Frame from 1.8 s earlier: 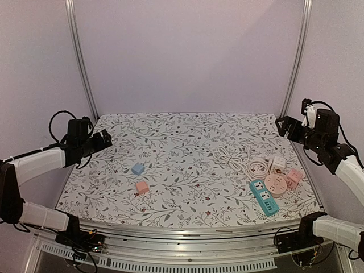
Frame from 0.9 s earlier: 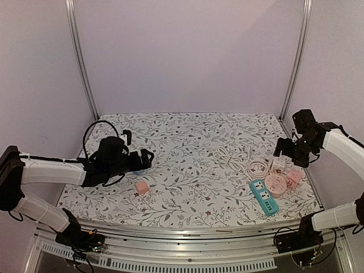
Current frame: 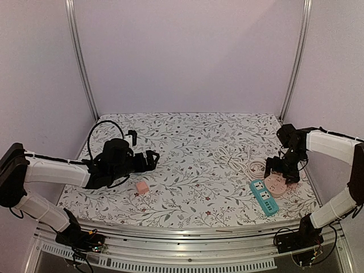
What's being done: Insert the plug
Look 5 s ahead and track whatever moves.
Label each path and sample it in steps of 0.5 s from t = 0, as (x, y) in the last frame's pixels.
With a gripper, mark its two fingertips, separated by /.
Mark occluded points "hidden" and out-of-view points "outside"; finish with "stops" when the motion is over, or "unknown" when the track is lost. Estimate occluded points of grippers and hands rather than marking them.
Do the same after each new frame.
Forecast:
teal power strip: (264, 197) (264, 197) (264, 197) (264, 197) (264, 197) (264, 197) (262, 197) (239, 197) (194, 191) (192, 191) (192, 192)
round pink power socket: (275, 185) (276, 185) (278, 186) (279, 187) (279, 187) (279, 187) (274, 186) (254, 186) (211, 180) (224, 184) (226, 185)
robot's right gripper: (265, 176)/(285, 182) (266, 180)/(286, 184) (267, 179)/(288, 185) (271, 179)/(292, 185) (265, 172)/(283, 175) (262, 172)/(275, 173) (265, 173)/(269, 173) (248, 173)/(250, 173) (206, 166)/(208, 166) (218, 170)/(226, 169) (226, 161)/(248, 160)

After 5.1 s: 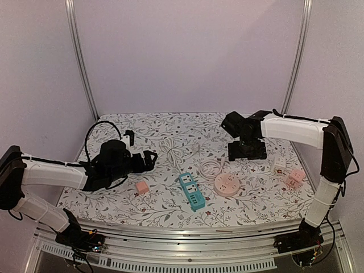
white cube plug adapter: (278, 165) hidden (278, 165) (278, 165) (278, 165) (276, 164) (266, 161) (225, 154) (209, 169) (199, 177) (194, 183)
robot's left gripper: (138, 157)/(157, 155) (138, 157)/(157, 155) (138, 157)/(157, 155) (138, 157)/(157, 155) (138, 157)/(157, 155) (138, 157)/(157, 155) (138, 157)/(157, 156) (145, 157)/(160, 160) (160, 160)/(166, 170) (179, 170)/(178, 186) (186, 179)/(184, 195)
robot's right gripper: (235, 158)/(258, 157) (269, 166)/(290, 170) (269, 159)/(287, 168) (268, 163)/(284, 169) (270, 165)/(284, 169) (273, 164)/(284, 167) (259, 161)/(272, 163) (225, 156)/(236, 152) (209, 175)/(213, 165) (200, 187)/(202, 176) (198, 191)/(199, 179)

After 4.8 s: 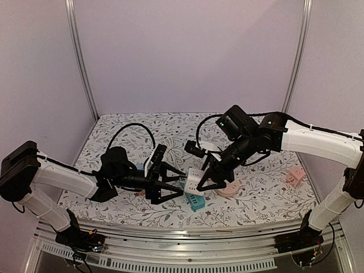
white cube plug adapter: (195, 181) (193, 185) (191, 189) (191, 191) (191, 189) (192, 178) (194, 176) (192, 166) (188, 156) (184, 152) (183, 149)
robot's left gripper: (185, 176)/(183, 193) (187, 179)/(186, 196) (189, 183)/(188, 199) (191, 187)/(190, 198) (190, 185)/(190, 197) (188, 172)/(192, 185) (191, 167)/(195, 184) (191, 165)/(194, 182) (184, 144)/(188, 163) (183, 142)/(186, 162) (181, 140)/(185, 160)
robot's right gripper: (198, 190)/(200, 178) (196, 194)/(197, 181) (193, 197)/(194, 185) (194, 199)/(194, 186) (195, 197)/(199, 175) (213, 165)/(229, 148) (216, 146)/(234, 148) (205, 147)/(218, 156) (190, 141)/(200, 151) (180, 142)/(190, 153) (179, 145)/(186, 152)

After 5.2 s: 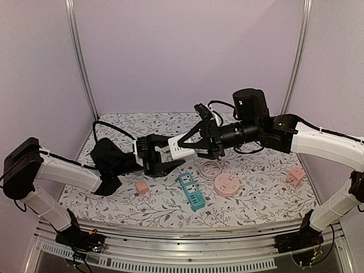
white cube plug adapter: (182, 147) (181, 146) (184, 152) (197, 152) (216, 144) (229, 153) (231, 157) (228, 165) (226, 173) (230, 173) (230, 171)
robot's left gripper: (180, 139)/(185, 159) (179, 137)/(184, 157) (175, 134)/(183, 164) (165, 139)/(175, 170) (166, 136)/(180, 155) (167, 150)/(182, 164) (165, 153)/(180, 165) (165, 155)/(181, 166) (167, 158)/(182, 169) (170, 159)/(183, 170) (170, 159)/(184, 171)
robot's right gripper: (178, 145)/(186, 153) (179, 146)/(185, 153) (179, 151)/(186, 156) (197, 153)/(206, 155) (215, 145)/(227, 142) (228, 156)/(241, 149) (226, 164)/(238, 156) (226, 169)/(236, 159) (225, 178)/(233, 167) (230, 179)/(237, 168) (230, 176)/(237, 165)

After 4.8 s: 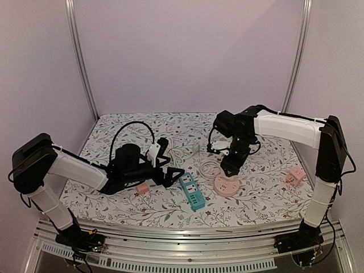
robot's right gripper: (228, 175)/(235, 164) (230, 177)/(237, 167) (231, 175)/(238, 166) (231, 176)/(238, 167) (230, 177)/(238, 168) (231, 177)/(239, 168) (231, 177)/(239, 168) (231, 177)/(239, 168) (231, 177)/(240, 169) (231, 177)/(240, 169) (231, 176)/(242, 166)

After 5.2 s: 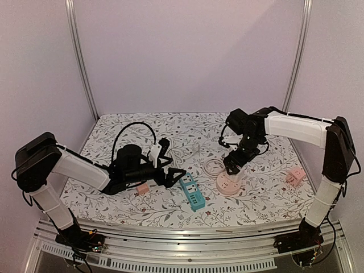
pink cube plug adapter: (295, 177) (295, 177) (295, 177) (295, 177) (295, 177) (295, 177) (295, 177) (296, 178) (297, 173) (285, 155) (249, 147)
robot's left gripper: (172, 160)/(185, 172) (172, 160)/(185, 172) (171, 159)/(185, 171) (172, 159)/(185, 171) (172, 159)/(185, 171) (172, 160)/(185, 172) (172, 160)/(185, 172) (172, 160)/(185, 172) (171, 159)/(184, 171) (170, 158)/(183, 170) (163, 154)/(177, 162)
robot's right gripper: (229, 173)/(244, 160) (233, 162)/(251, 151) (252, 162)/(274, 153) (270, 156)/(293, 158) (292, 159)/(311, 172) (292, 162)/(309, 176) (291, 166)/(306, 180) (291, 175)/(301, 183) (292, 172)/(302, 180) (282, 153)/(293, 160) (239, 155)/(254, 153)

